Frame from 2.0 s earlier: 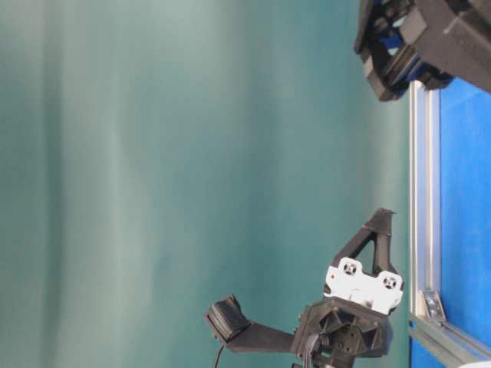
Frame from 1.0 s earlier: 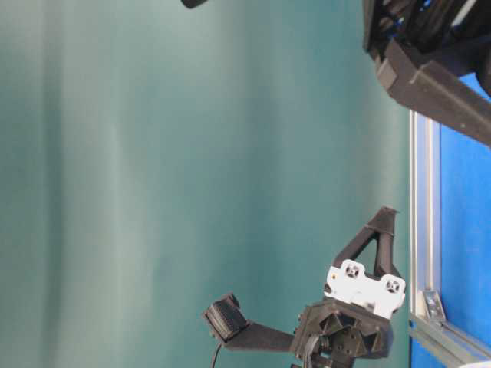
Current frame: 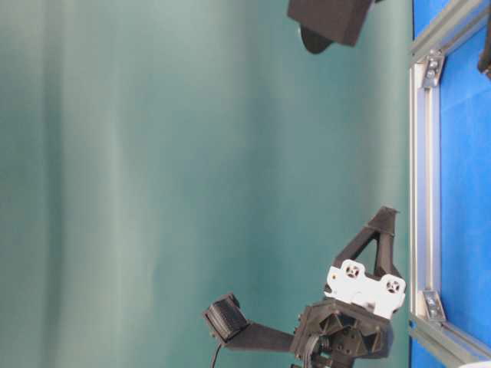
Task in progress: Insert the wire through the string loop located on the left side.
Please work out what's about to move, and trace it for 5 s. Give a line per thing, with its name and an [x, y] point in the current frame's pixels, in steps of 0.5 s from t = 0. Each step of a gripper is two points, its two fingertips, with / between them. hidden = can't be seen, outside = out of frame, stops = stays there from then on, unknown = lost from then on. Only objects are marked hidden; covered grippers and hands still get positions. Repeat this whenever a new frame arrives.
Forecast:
black USB wire: hidden hidden hidden hidden hidden hidden hidden [482, 218] [471, 235] [484, 291] [482, 310]
right gripper: outside outside outside outside outside outside outside [473, 176]/[482, 172] [461, 189]/[470, 185] [478, 247]/[487, 243] [477, 268]/[485, 264]

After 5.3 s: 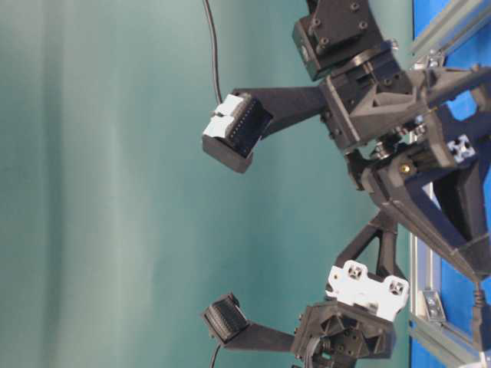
black USB wire: [480, 320] [480, 320] [480, 320] [480, 320] [486, 338] hidden hidden hidden hidden hidden hidden
left gripper: [398, 209]/[388, 206] [398, 209]/[388, 206] [398, 209]/[388, 206] [398, 209]/[388, 206] [398, 209]/[388, 206] [398, 209]/[388, 206] [398, 209]/[388, 207] [390, 232]/[381, 229] [390, 321]/[380, 318] [392, 357]/[385, 355] [394, 366]/[389, 366]
right gripper: [476, 280]/[484, 277] [476, 280]/[484, 277] [476, 280]/[484, 277] [476, 280]/[484, 277] [483, 304]/[488, 301] [488, 346]/[489, 342] [488, 363]/[489, 360] stops

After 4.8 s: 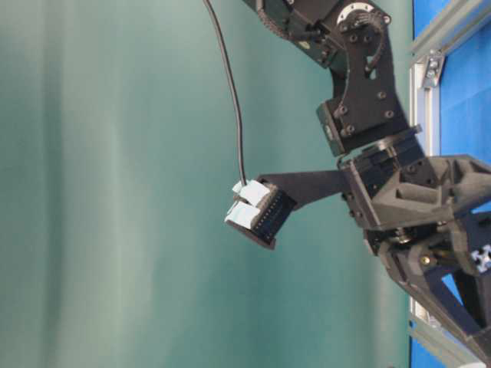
right gripper: [488, 363]/[489, 360] [488, 363]/[489, 360] [488, 363]/[489, 360] [488, 363]/[489, 360] [488, 363]/[489, 360] [488, 363]/[489, 360] [488, 363]/[489, 360] [484, 356]/[489, 363] [480, 349]/[489, 366] [477, 343]/[489, 366] [479, 345]/[489, 366]

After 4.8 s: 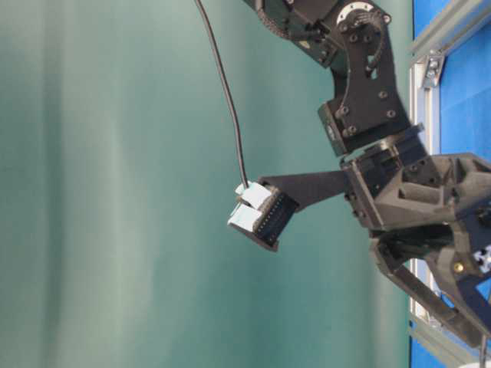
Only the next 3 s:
black USB wire: [484, 349] [489, 360] [482, 354] [483, 354] hidden hidden hidden
right gripper: [478, 344]/[489, 366] [480, 345]/[489, 366] [480, 345]/[489, 366] [480, 345]/[489, 366] [480, 345]/[489, 366] [460, 345]/[472, 366] [359, 345]/[369, 354]

